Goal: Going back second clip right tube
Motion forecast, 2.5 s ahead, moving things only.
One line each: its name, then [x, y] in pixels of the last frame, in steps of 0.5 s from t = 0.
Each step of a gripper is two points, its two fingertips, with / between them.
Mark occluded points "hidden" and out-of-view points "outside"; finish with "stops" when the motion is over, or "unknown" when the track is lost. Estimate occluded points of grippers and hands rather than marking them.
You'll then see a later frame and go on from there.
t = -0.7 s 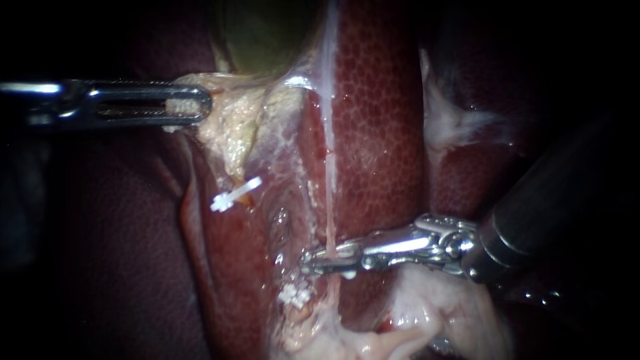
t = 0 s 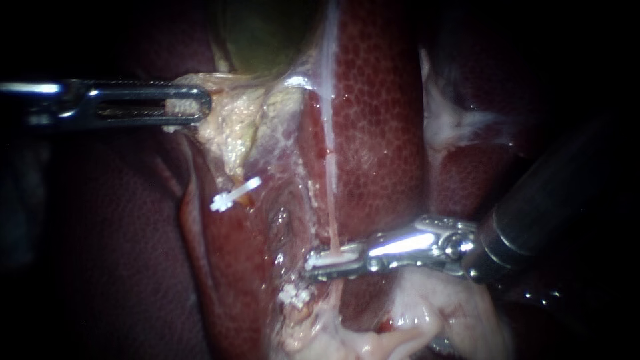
gallbladder neck tissue with clipped duct: [228, 125] [228, 125] [228, 125] [228, 125] [244, 135] [256, 143]
left gripper: [212, 102]/[206, 110] [211, 103]/[205, 111] [211, 103]/[205, 111] [211, 103]/[205, 111] [232, 116]/[226, 124] [248, 126]/[242, 134]
right gripper: [309, 255]/[305, 270] [327, 232]/[326, 268] [347, 209]/[347, 259] [368, 185]/[371, 243] [375, 182]/[379, 244] [381, 179]/[386, 244]

